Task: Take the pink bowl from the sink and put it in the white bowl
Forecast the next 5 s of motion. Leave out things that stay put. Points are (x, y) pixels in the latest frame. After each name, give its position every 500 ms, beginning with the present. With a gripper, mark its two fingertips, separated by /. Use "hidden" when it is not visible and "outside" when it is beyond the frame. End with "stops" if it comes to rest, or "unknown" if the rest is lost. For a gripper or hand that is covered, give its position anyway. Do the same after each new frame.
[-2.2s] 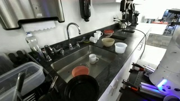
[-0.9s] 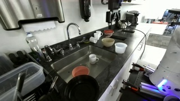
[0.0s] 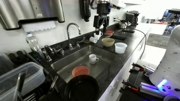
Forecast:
gripper: (103, 32)/(97, 34) (97, 38)/(91, 40) (98, 41)/(91, 44) (95, 53)/(87, 56) (93, 55)/(86, 57) (95, 59)/(87, 62) (96, 67)/(88, 69) (93, 69)/(85, 71) (90, 71)/(86, 73) (88, 71)/(88, 72) (87, 69)/(86, 69)

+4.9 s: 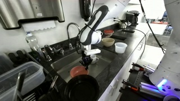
pink bowl: (79, 73) (77, 63) (84, 54) (88, 52) (90, 52) (94, 47) (100, 40) (105, 36) (108, 36) (110, 37) (109, 38)
gripper: (87, 70)/(87, 70) (85, 60)/(85, 60) (92, 51)/(91, 51) (98, 50)/(97, 50) (98, 50)/(97, 50) (105, 45)/(105, 45) (109, 39)/(108, 39) (111, 37)/(111, 37) (115, 36)/(115, 36) (116, 39)/(116, 39) (115, 40)/(115, 40)

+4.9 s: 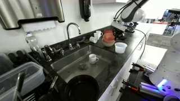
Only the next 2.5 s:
gripper: (115, 40)/(115, 40) (115, 40)/(114, 40) (115, 40)/(111, 38) (114, 36)/(106, 33) (110, 39)/(101, 36) unknown

